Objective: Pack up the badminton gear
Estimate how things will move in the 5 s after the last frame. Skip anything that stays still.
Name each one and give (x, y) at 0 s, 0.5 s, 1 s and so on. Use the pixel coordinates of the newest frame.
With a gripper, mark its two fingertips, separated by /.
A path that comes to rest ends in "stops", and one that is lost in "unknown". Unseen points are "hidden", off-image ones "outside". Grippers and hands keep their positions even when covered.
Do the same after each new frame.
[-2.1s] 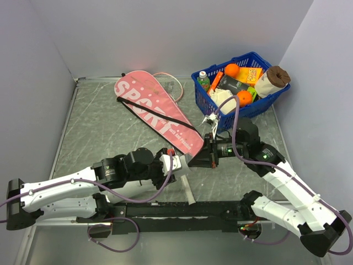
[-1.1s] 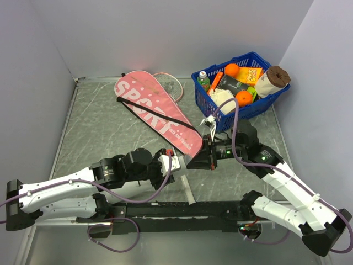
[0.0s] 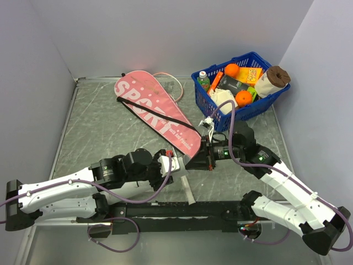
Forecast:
white shuttlecock tube: (147, 180) (147, 180) (145, 180) (141, 180) (141, 180) (142, 180) (136, 169) (119, 141) (101, 135) (93, 138) (96, 138)
robot's left gripper: (169, 165)/(173, 181) (169, 166)/(173, 182) (167, 166)/(171, 182) (166, 164)/(170, 180) (166, 163)/(171, 179) (163, 162)/(168, 178) (162, 151)/(169, 165) (130, 106)/(142, 114) (103, 111)/(115, 114) (92, 117)/(104, 118) (90, 113)/(107, 114)
robot's right gripper: (185, 167)/(185, 167) (184, 171)/(184, 169) (179, 166)/(179, 163) (184, 158)/(184, 157) (185, 162)/(185, 161) (182, 167)/(182, 167) (187, 154)/(187, 154) (201, 149)/(201, 149) (196, 160)/(196, 160) (191, 163)/(193, 163) (190, 164)/(192, 164)

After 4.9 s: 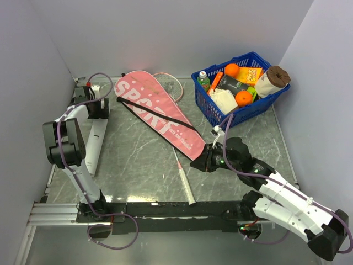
pink racket bag: (158, 113) (158, 113) (158, 113) (158, 113) (158, 113) (158, 113) (158, 113) (158, 113) (155, 112) (138, 102) (131, 110)
robot's left gripper: (91, 116)/(108, 116) (103, 93)/(122, 96) (138, 114)/(154, 114) (148, 129)/(162, 127) (154, 137)/(164, 132) (157, 143)/(164, 135) (163, 136)/(168, 127) (163, 134)/(166, 130) (158, 129)/(158, 129) (143, 100)/(143, 100) (137, 110)/(137, 110)
robot's right gripper: (190, 164)/(192, 163) (190, 164)/(192, 164) (194, 164)/(197, 163) (196, 164)/(200, 163) (197, 166)/(201, 166) (196, 168)/(200, 168) stops

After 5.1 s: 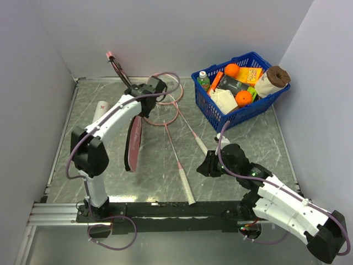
pink racket bag: (130, 111) (137, 119) (130, 128) (130, 129) (130, 129) (130, 129) (130, 129) (130, 129) (134, 128) (139, 128) (139, 130)
robot's left gripper: (137, 113)/(137, 113) (142, 137)/(142, 137) (123, 139)/(129, 144) (136, 142)/(147, 149) (125, 153)/(136, 157) (124, 153)/(133, 156) (124, 155)/(130, 157) (128, 158)/(128, 158) (133, 151)/(133, 151) (141, 141)/(141, 141) (141, 142)/(141, 142)
robot's right gripper: (197, 169)/(201, 169) (198, 171)/(201, 171) (197, 172)/(201, 172) (196, 172)/(201, 172) (194, 172)/(199, 172) (193, 171)/(198, 171) (192, 171)/(197, 171) (193, 171)/(197, 171) (193, 171)/(198, 171) (187, 153)/(193, 153) (186, 133)/(192, 132)

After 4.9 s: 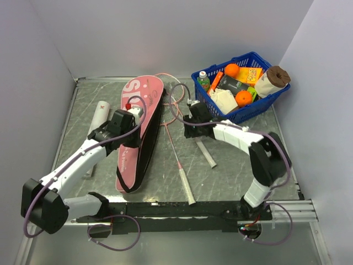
pink badminton racket 1: (185, 119) (185, 119) (185, 119) (185, 126) (184, 140) (200, 159) (208, 168) (195, 173) (170, 156) (158, 138) (155, 132)
robot's left gripper: (141, 142)/(141, 142) (140, 141)/(140, 141) (140, 140)/(140, 140) (139, 140)/(139, 140) (136, 138)/(136, 138) (133, 137)/(133, 137) (133, 137)/(133, 137) (134, 137)/(134, 137) (138, 139)/(138, 139) (146, 146)/(146, 146) (146, 146)/(146, 146)
robot's right gripper: (185, 135)/(191, 133) (183, 125)/(188, 123) (184, 124)/(190, 123) (183, 126)/(183, 126) (182, 140)/(182, 140) (204, 163)/(204, 163) (208, 171)/(208, 171) (195, 175)/(195, 175) (166, 158)/(166, 158) (156, 136)/(156, 136) (156, 141)/(161, 141)

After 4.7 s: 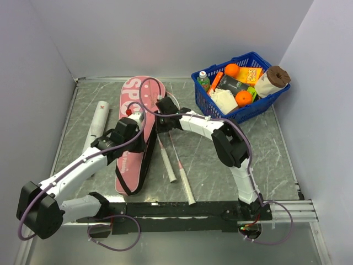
pink racket bag: (140, 131) (140, 133) (140, 134) (140, 134) (140, 135) (137, 136) (134, 137) (134, 137) (137, 140) stops
pink badminton racket 1: (156, 131) (154, 133) (153, 134) (153, 134) (152, 134) (148, 135) (142, 136) (141, 137) (144, 140) stops
robot's left gripper: (146, 146)/(146, 146) (146, 147)/(146, 147) (148, 147)/(148, 147) (149, 149)/(149, 149) (150, 150)/(150, 150) (153, 151)/(153, 151) (154, 152)/(154, 152) (153, 153)/(153, 153) (155, 156)/(155, 156) stops
robot's right gripper: (154, 132)/(155, 132) (163, 147)/(168, 146) (171, 166)/(176, 164) (169, 172)/(174, 170) (166, 176)/(171, 174) (162, 175)/(165, 174) (153, 174)/(156, 174) (150, 178)/(154, 177) (155, 174)/(160, 174) (161, 176)/(165, 176) (158, 179)/(161, 179)

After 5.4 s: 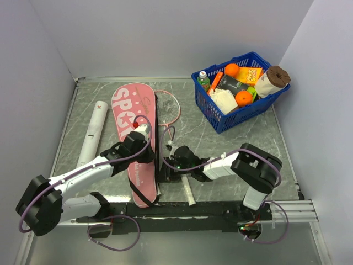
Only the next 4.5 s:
pink racket bag: (137, 141) (139, 141) (143, 140) (142, 138) (142, 137) (141, 137) (140, 135) stops
pink badminton racket 2: (174, 146) (175, 146) (176, 147) (176, 147) (176, 147) (180, 150) (189, 157) (200, 177) (203, 183) (195, 182)
robot's left gripper: (155, 156)/(155, 156) (155, 156)/(155, 156) (155, 156)/(155, 156) (152, 151)/(152, 151) (148, 150)/(148, 150) (146, 150)/(146, 150) (146, 149)/(146, 149) (147, 146)/(147, 146) (149, 144)/(149, 144) (151, 145)/(151, 145)
robot's right gripper: (155, 180)/(157, 180) (142, 184)/(144, 184) (143, 184)/(146, 183) (165, 159)/(171, 157) (175, 149)/(181, 148) (176, 145)/(176, 145) (186, 153)/(186, 153) (198, 174)/(198, 174) (201, 178)/(201, 178) (183, 173)/(183, 173)

